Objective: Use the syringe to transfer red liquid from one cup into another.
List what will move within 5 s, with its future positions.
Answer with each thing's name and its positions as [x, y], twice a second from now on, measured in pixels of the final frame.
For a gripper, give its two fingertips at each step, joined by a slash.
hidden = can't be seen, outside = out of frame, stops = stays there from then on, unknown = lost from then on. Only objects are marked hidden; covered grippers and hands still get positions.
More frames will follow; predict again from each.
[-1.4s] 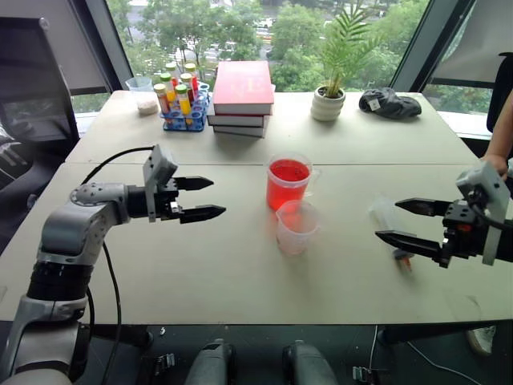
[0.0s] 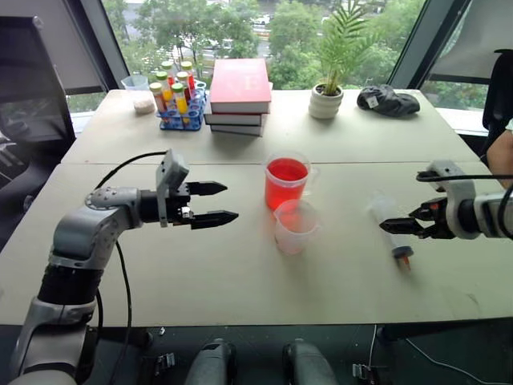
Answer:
large clear plastic syringe: [391, 229] [391, 229] [389, 211] [317, 71] [297, 118] [288, 141] [290, 141] [293, 137] [292, 133] [289, 131] [286, 131]
left gripper: [239, 215]/[228, 188] [240, 218]/[228, 191] [240, 217]/[227, 189] [240, 195]/[228, 167] [263, 157]/[252, 128] [294, 126]/[281, 100] [299, 111]/[293, 102] [301, 101]/[298, 96] [301, 90]/[296, 85] [298, 82]/[293, 76] [287, 81]/[272, 57]
right gripper: [379, 225]/[408, 214] [368, 228]/[393, 220] [370, 209]/[386, 203] [300, 66]/[329, 63] [281, 116]/[306, 111] [272, 140]/[296, 133] [275, 142]/[298, 135] [278, 139]/[301, 133] [276, 137]/[300, 130] [273, 138]/[297, 131] [271, 138]/[294, 130]

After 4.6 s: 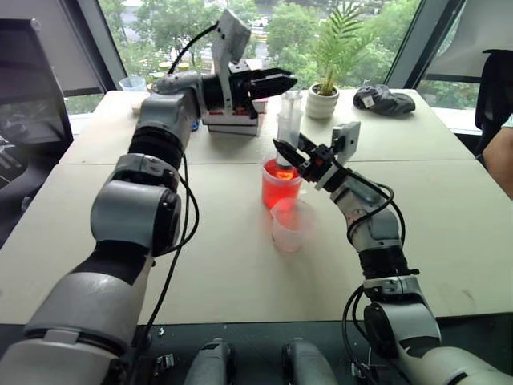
large clear plastic syringe: [289, 131] [285, 131] [316, 87] [301, 166] [301, 165] [300, 169] [295, 174] [299, 173] [304, 170] [319, 180] [343, 199]
left gripper: [297, 80]/[293, 75] [285, 81]/[267, 53] [271, 99]/[255, 75] [294, 109]/[284, 83] [308, 111]/[301, 85] [311, 115]/[309, 111] [307, 127]/[305, 123] [304, 137]/[299, 124] [302, 146]/[293, 124] [283, 152]/[273, 128] [272, 169]/[260, 145]
right gripper: [273, 139]/[296, 132] [270, 138]/[293, 130] [293, 101]/[322, 91] [283, 174]/[308, 164] [282, 174]/[308, 164] [281, 177]/[305, 167] [277, 181]/[302, 169] [281, 176]/[306, 165] [285, 170]/[311, 159] [300, 178]/[325, 168] [325, 193]/[346, 185]

